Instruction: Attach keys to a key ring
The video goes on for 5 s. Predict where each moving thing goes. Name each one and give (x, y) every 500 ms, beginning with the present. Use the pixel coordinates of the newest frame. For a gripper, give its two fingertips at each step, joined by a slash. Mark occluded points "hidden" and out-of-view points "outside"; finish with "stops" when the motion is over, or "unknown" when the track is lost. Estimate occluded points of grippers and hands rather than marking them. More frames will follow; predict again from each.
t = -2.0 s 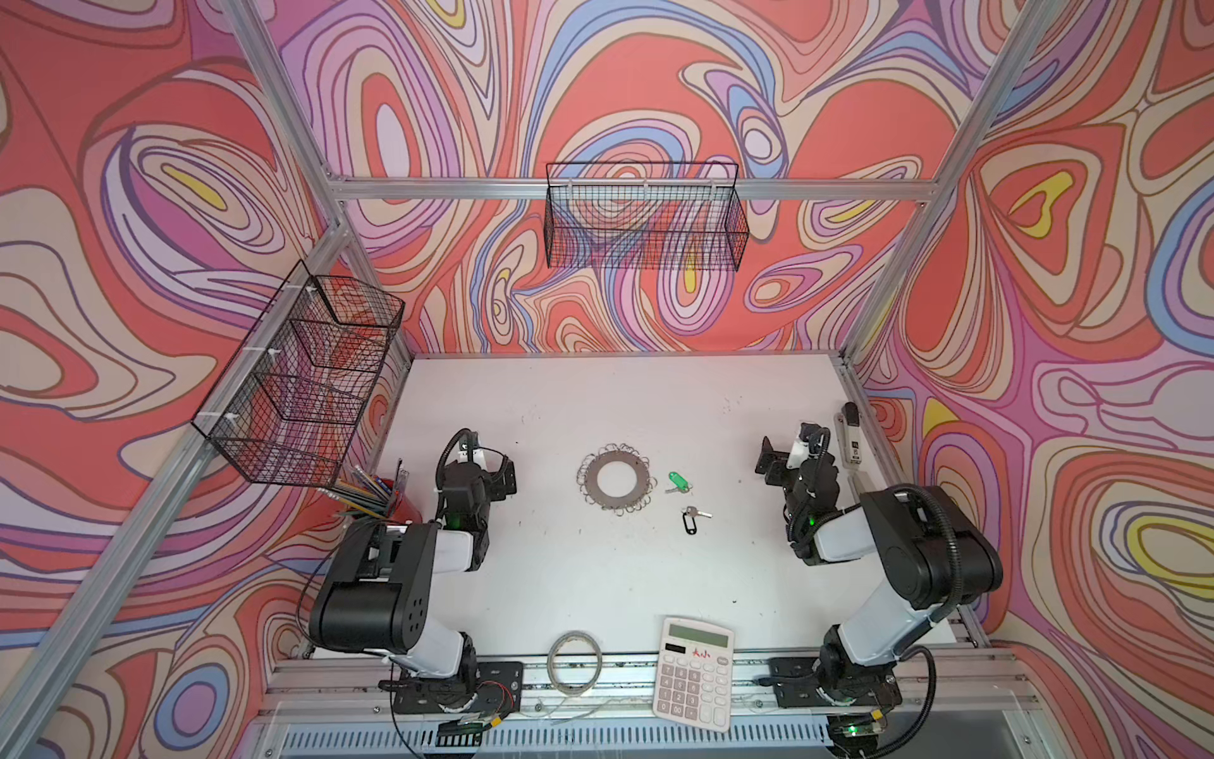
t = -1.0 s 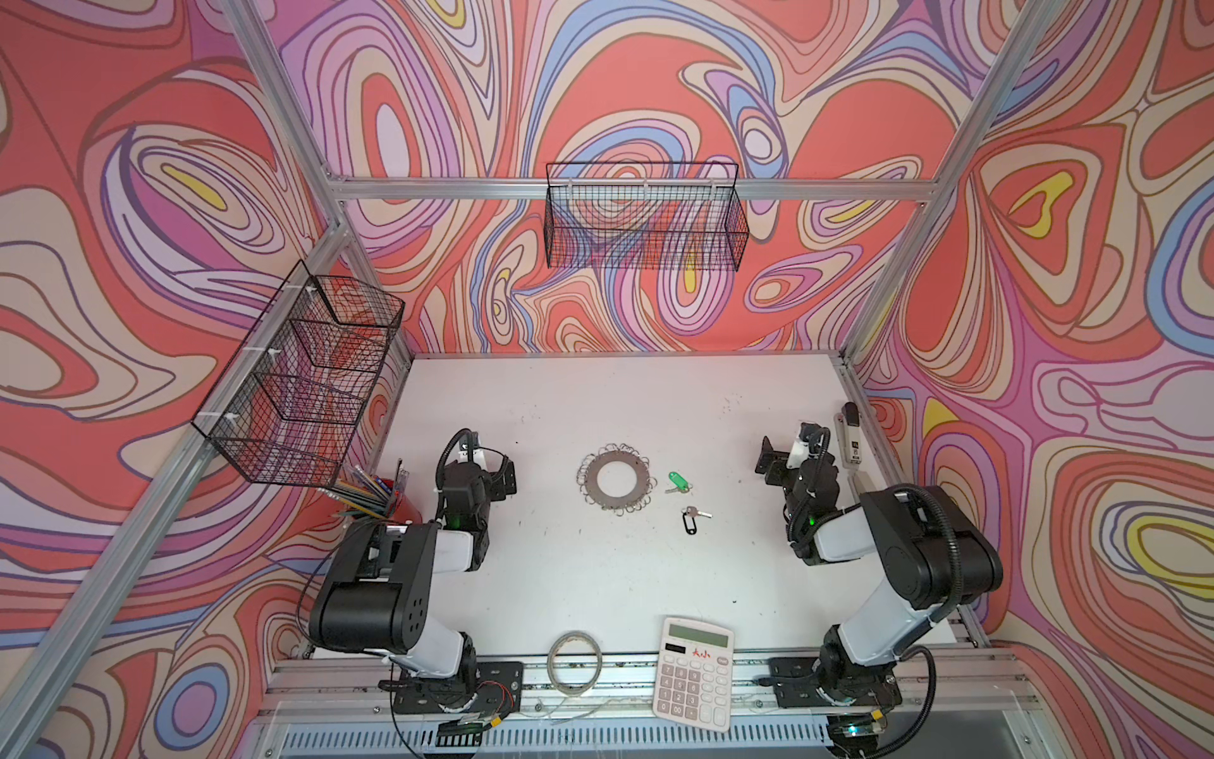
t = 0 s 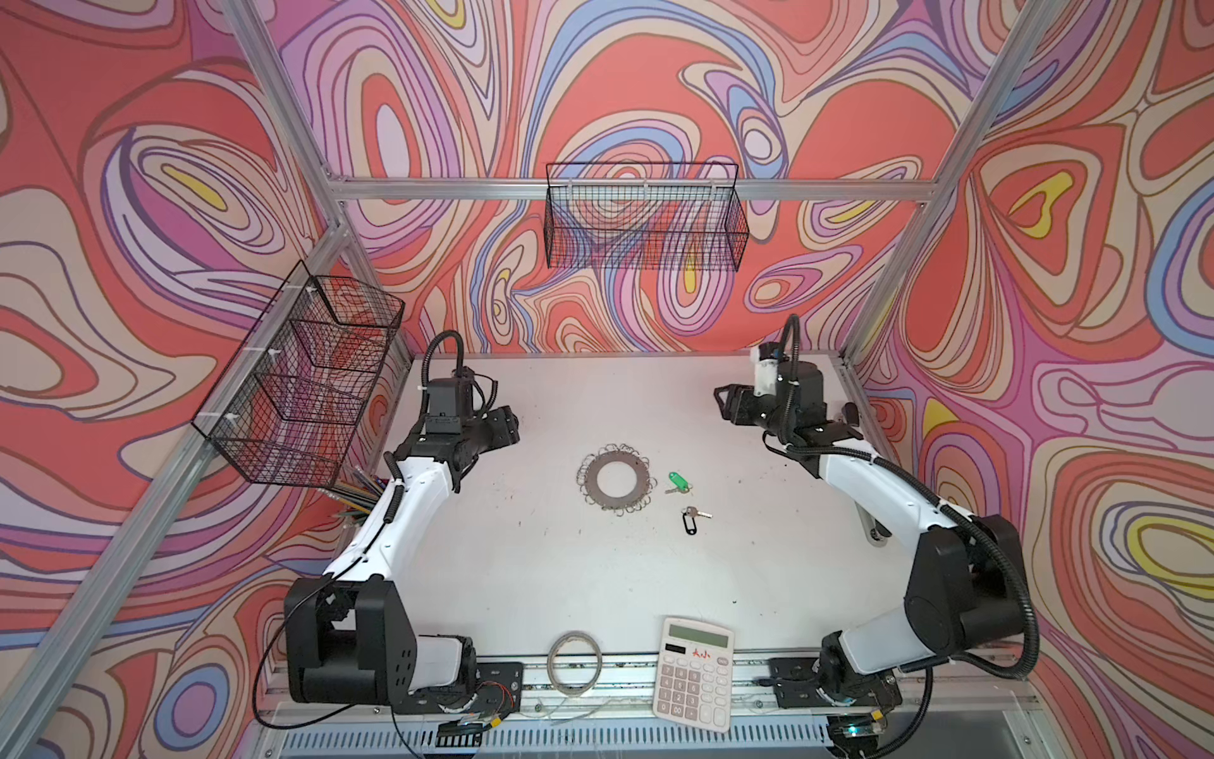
metal ring disc with small key rings: (615, 478) (613, 479) (612, 481) (611, 482) (613, 480) (613, 472) (607, 459) stops
robot's left gripper: (489, 430)/(518, 422) (555, 484)/(575, 473) (572, 495)/(587, 485) (581, 491)/(591, 483) (585, 490)/(594, 482) (577, 482)/(586, 474) (557, 457)/(569, 447) (556, 450)/(567, 441) (555, 450)/(566, 441) stops
robot's right gripper: (712, 393)/(737, 395) (635, 461)/(660, 461) (628, 470)/(651, 470) (618, 471)/(636, 475) (619, 481)/(623, 483) (619, 475)/(619, 475) (616, 461)/(616, 461) stops

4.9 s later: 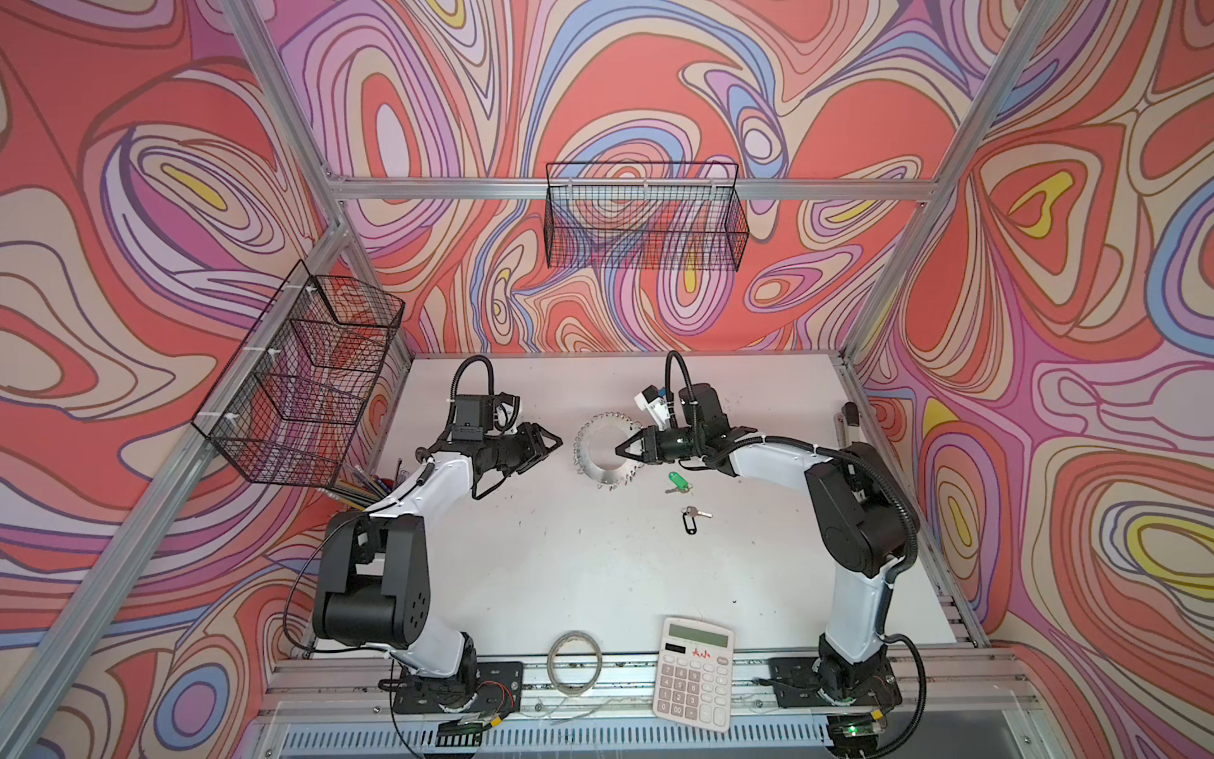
metal ring disc with small key rings: (609, 448) (611, 462) (612, 472) stops
robot's left gripper: (548, 451)/(561, 442) (534, 448)/(549, 437) (538, 457)/(554, 448) (544, 459)/(560, 451) (538, 454)/(557, 447) (519, 447)/(553, 439) (478, 451)/(524, 452) (467, 466)/(511, 465) (458, 464)/(502, 459) stops
robot's right gripper: (617, 451)/(617, 451) (621, 461)/(621, 461) (617, 478)/(617, 478) (618, 475)/(619, 475) (630, 458)/(648, 457) (645, 431)/(679, 427) (724, 422)/(769, 418) (764, 451)/(810, 455) (763, 435)/(806, 439) stops

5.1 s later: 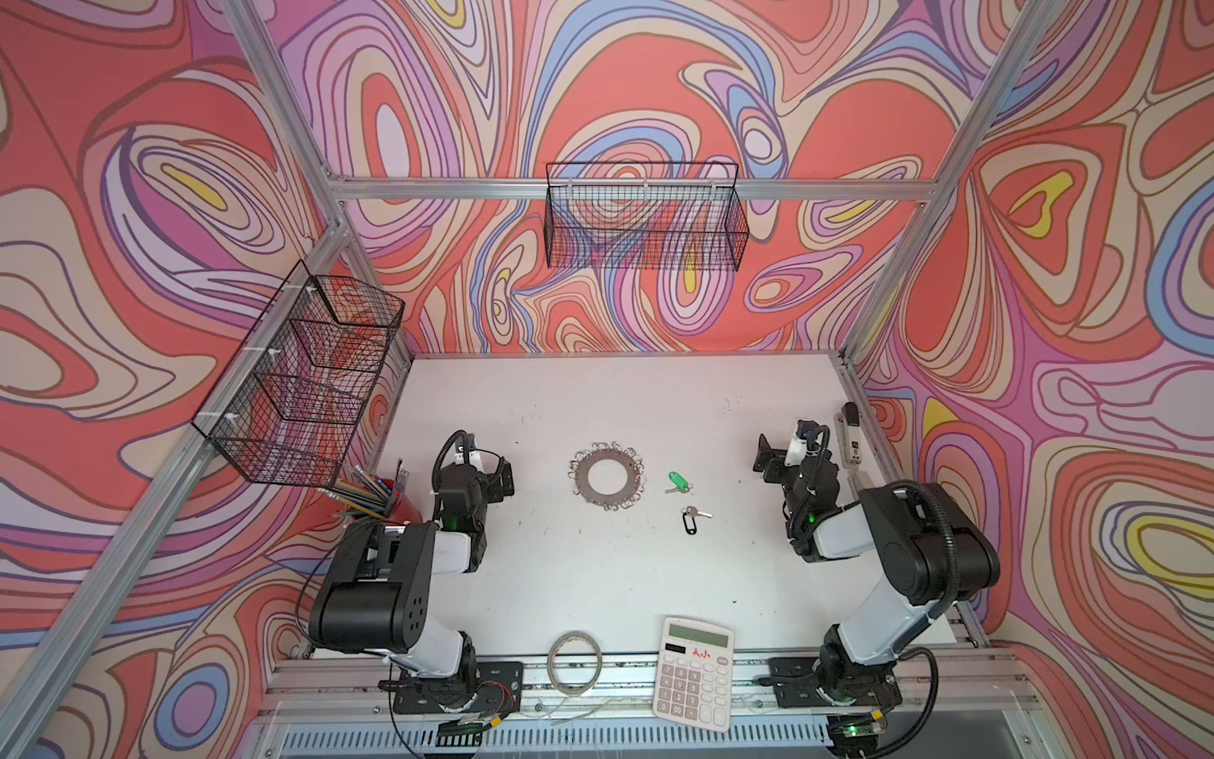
robot's left gripper: (458, 464)/(502, 459) (458, 464)/(502, 459) (449, 443)/(490, 437) (473, 450)/(503, 441) (537, 485)/(557, 475) (558, 494)/(575, 483) (567, 493)/(579, 484) (574, 489)/(582, 483) (579, 492)/(580, 491) (581, 480)/(581, 480) (557, 448)/(564, 439)
robot's right gripper: (761, 438)/(804, 441) (761, 438)/(804, 441) (771, 424)/(810, 429) (724, 404)/(751, 407) (652, 453)/(678, 452) (627, 468)/(651, 468) (615, 464)/(636, 464) (611, 472)/(624, 476) (612, 470)/(615, 472) (616, 457)/(616, 457) (622, 439)/(622, 439)

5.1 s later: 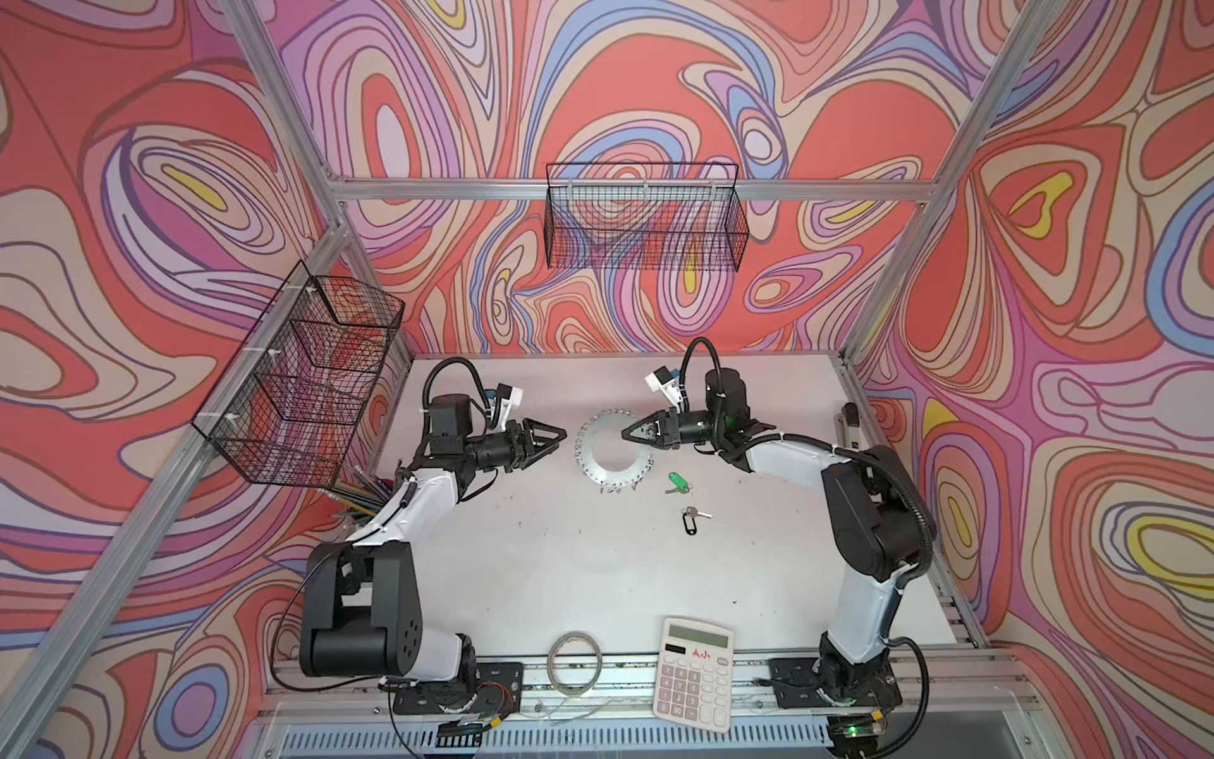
metal ring disc with small key rings: (613, 450) (611, 432) (612, 422) (612, 420) (613, 423) (608, 422) (604, 421) (598, 413) (603, 398) (605, 395) (616, 396)
robot's left gripper: (559, 443)/(565, 434) (582, 449)/(587, 444) (586, 443)/(588, 439) (576, 444)/(581, 437) (570, 439)/(576, 433) (584, 434)/(586, 430) (584, 434)/(584, 433) (574, 425)/(575, 424) (582, 413)/(582, 413) (585, 410)/(585, 410) (594, 410)/(595, 410)
robot's right gripper: (622, 434)/(622, 434) (621, 415)/(621, 415) (621, 407)/(621, 407) (621, 405)/(621, 405) (621, 402)/(621, 402) (614, 405)/(614, 405) (614, 404)/(614, 404) (664, 375)/(670, 370) (675, 395)/(685, 390) (668, 410)/(679, 405) (661, 406)/(671, 399)

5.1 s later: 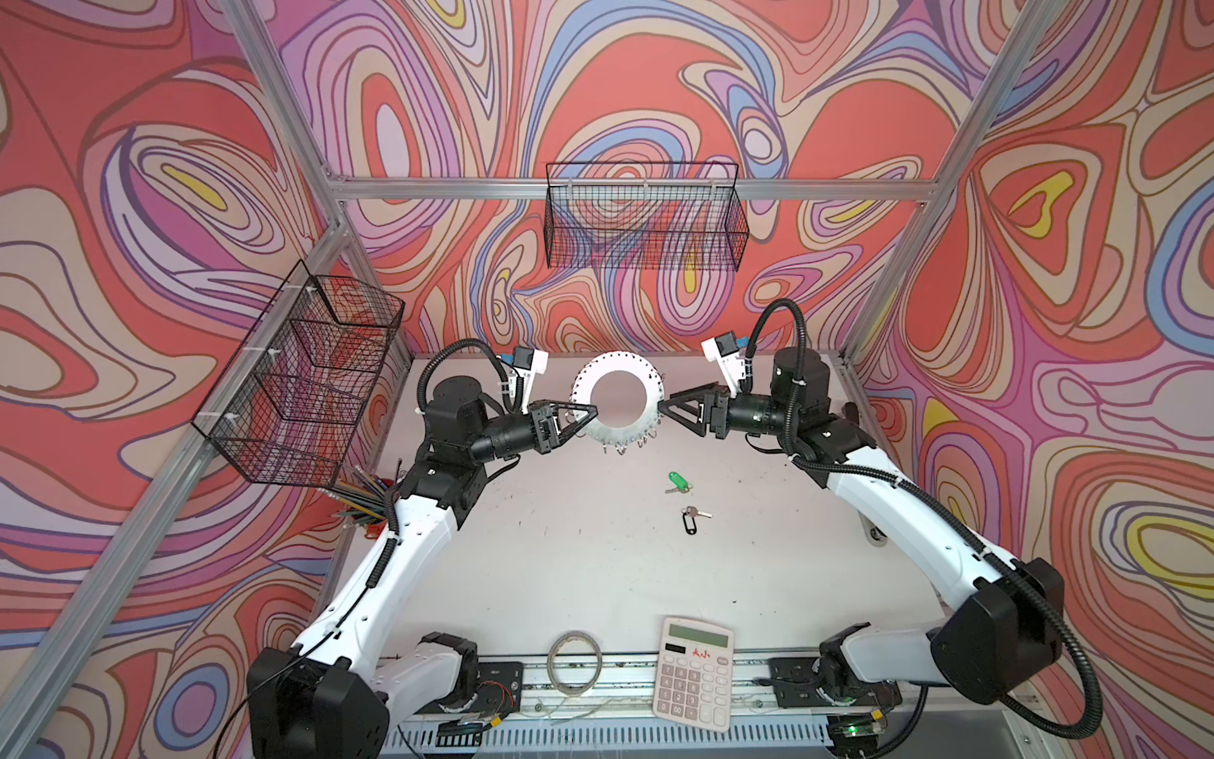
robot's right gripper: (660, 407)/(669, 400) (652, 402)/(653, 398) (651, 404)/(651, 404) (650, 408)/(650, 408) (650, 402)/(650, 402) (648, 402)/(648, 399) (687, 412)/(695, 410) (690, 491)/(698, 489) (686, 506)/(695, 503) (686, 511)/(692, 509) (688, 513)/(689, 513)

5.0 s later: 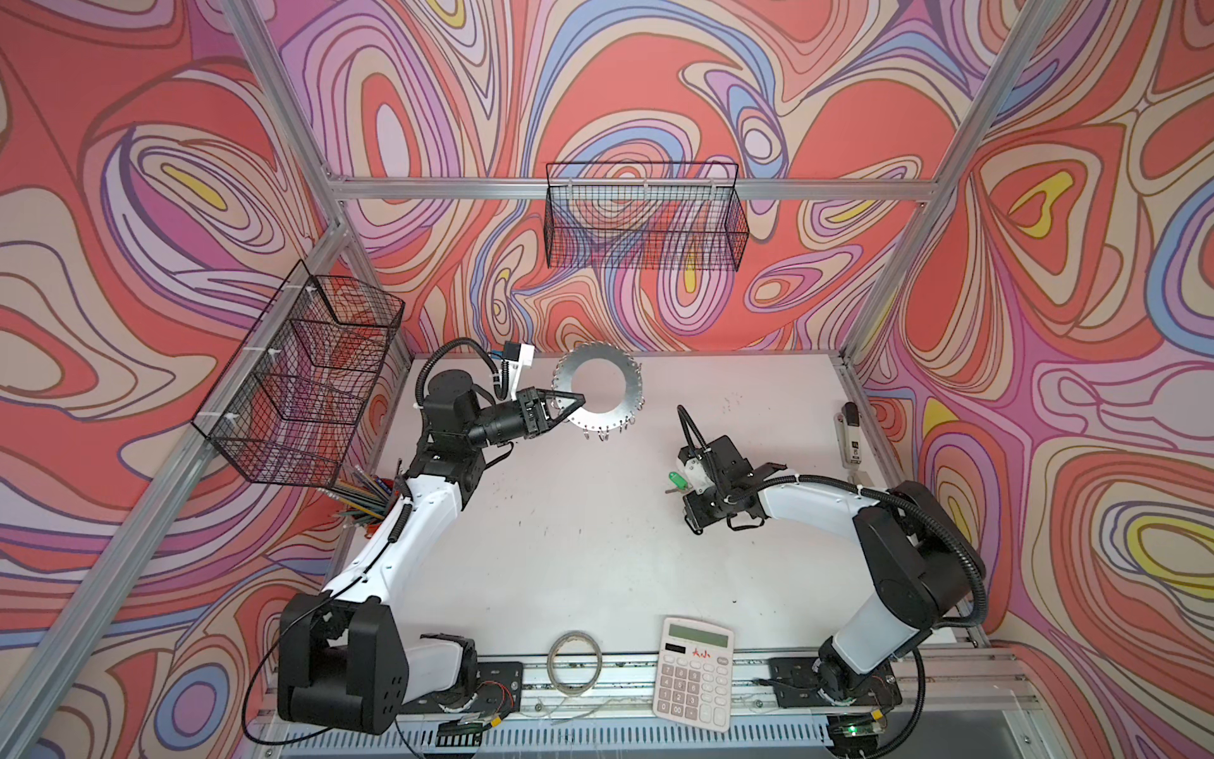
metal ring disc with small key rings: (598, 387) (594, 388) (585, 380) (582, 361) stops
key with black tag: (694, 520) (687, 518) (658, 488) (621, 447) (607, 434) (601, 430) (598, 427) (596, 427) (600, 430) (595, 433) (590, 435)
robot's left gripper: (583, 401)/(583, 400) (579, 402)/(580, 401) (572, 400)/(573, 399) (569, 373)/(570, 373) stops
robot's right gripper: (688, 513)/(689, 513) (682, 511)/(682, 511) (663, 485)/(663, 485) (627, 436)/(627, 436) (611, 425)/(611, 425) (604, 423)/(604, 423) stops

